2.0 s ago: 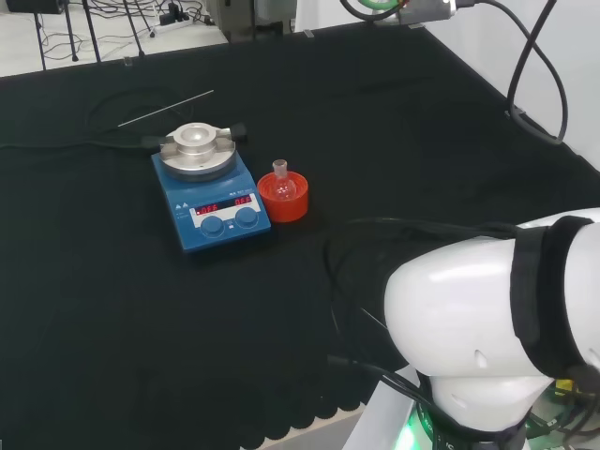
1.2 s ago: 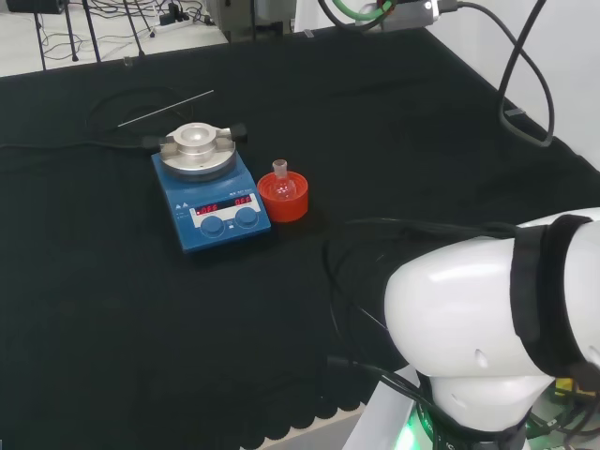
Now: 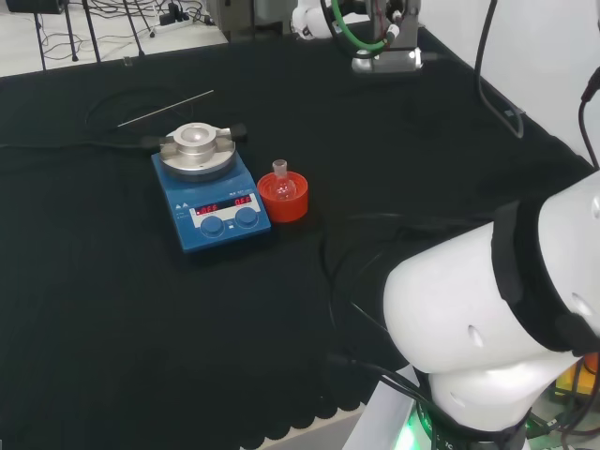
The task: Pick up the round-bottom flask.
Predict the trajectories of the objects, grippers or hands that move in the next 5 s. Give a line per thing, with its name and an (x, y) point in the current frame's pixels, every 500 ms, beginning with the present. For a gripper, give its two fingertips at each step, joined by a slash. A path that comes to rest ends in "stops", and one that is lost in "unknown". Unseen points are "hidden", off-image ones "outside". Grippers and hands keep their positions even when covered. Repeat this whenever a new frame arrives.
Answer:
white two-finger gripper: (298, 29)/(315, 0) (307, 57)/(323, 16) (306, 103)/(321, 64) (299, 131)/(313, 91) (298, 120)/(310, 77) (300, 138)/(312, 97) (289, 157)/(299, 117) (275, 175)/(283, 135) (274, 178)/(282, 140) (277, 179)/(286, 142) (279, 179)/(287, 145)

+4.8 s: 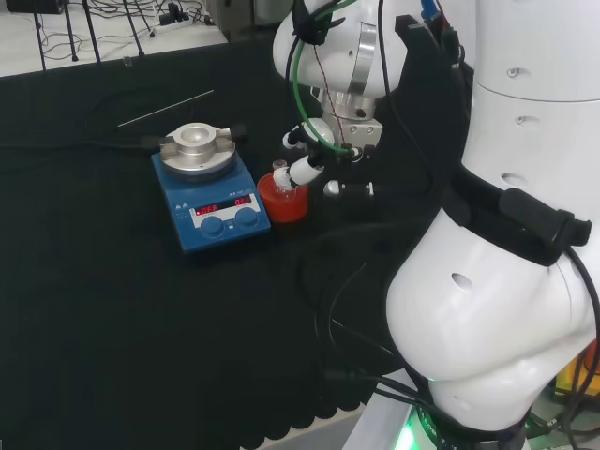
white two-finger gripper: (279, 179)/(288, 143) (277, 180)/(286, 148) (276, 180)/(284, 154) (274, 181)/(282, 160) (274, 179)/(281, 162) (274, 178)/(281, 163) (277, 174)/(281, 161) (278, 168)/(281, 154) (269, 173)/(274, 152) (262, 182)/(267, 161) (260, 185)/(264, 166)

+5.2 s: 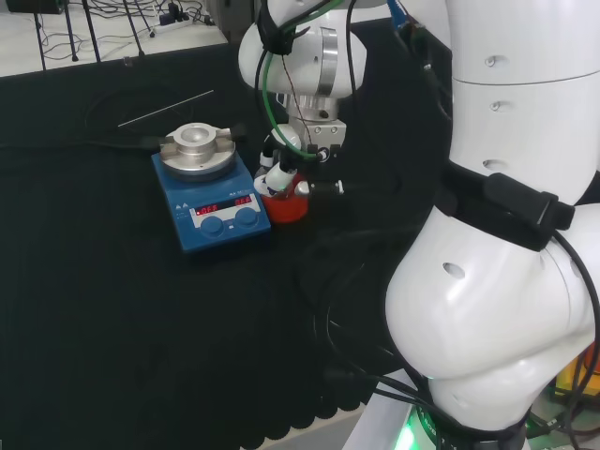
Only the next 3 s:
round-bottom glass flask: (276, 184) (276, 184) (276, 185) (277, 180) (277, 167) (273, 144) (269, 127)
white two-finger gripper: (260, 186)/(263, 167) (259, 186)/(262, 172) (260, 185)/(262, 172) (264, 176)/(266, 163) (268, 162)/(270, 149) (266, 139)/(269, 125) (262, 121)/(265, 107)

